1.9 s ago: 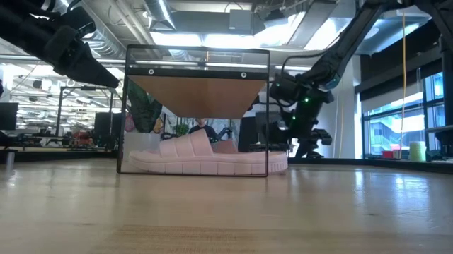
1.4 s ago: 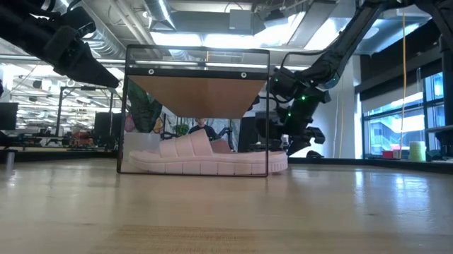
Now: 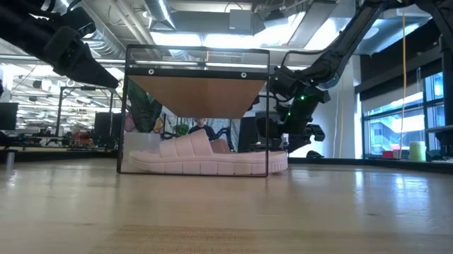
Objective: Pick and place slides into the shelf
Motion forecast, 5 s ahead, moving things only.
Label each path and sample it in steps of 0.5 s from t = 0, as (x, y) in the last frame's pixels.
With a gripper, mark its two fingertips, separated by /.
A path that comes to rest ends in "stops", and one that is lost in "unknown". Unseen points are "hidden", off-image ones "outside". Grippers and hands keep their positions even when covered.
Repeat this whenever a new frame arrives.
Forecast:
pink slide sandal: (226, 156) (223, 156) (220, 156) (218, 156) (218, 156) (216, 156) (210, 156) (205, 156) stops
robot's right gripper: (274, 152)/(287, 153) (270, 156)/(283, 157) (262, 150)/(275, 153) (262, 150)/(275, 153) (265, 151)/(278, 153) (261, 154)/(274, 157) (255, 152)/(267, 155) (254, 152)/(267, 155) (254, 152)/(267, 155) (255, 152)/(268, 155) (273, 145)/(286, 146)

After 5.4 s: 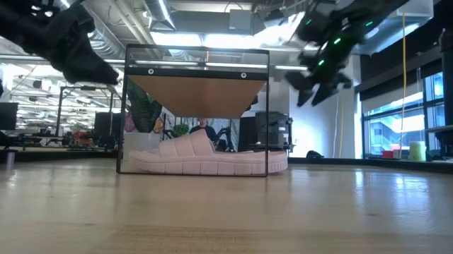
robot's left gripper: (114, 82)/(114, 76) (118, 45)/(114, 35) (124, 43)/(123, 35) (124, 48)/(124, 41) (111, 50)/(111, 43) (115, 47)/(113, 39) (122, 67)/(119, 60) (124, 70)/(121, 63) stops
robot's right gripper: (298, 109)/(311, 108) (325, 89)/(335, 92) (345, 74)/(353, 81) (357, 69)/(363, 79) (356, 59)/(360, 67) (345, 70)/(349, 76) (345, 80)/(349, 85) stops

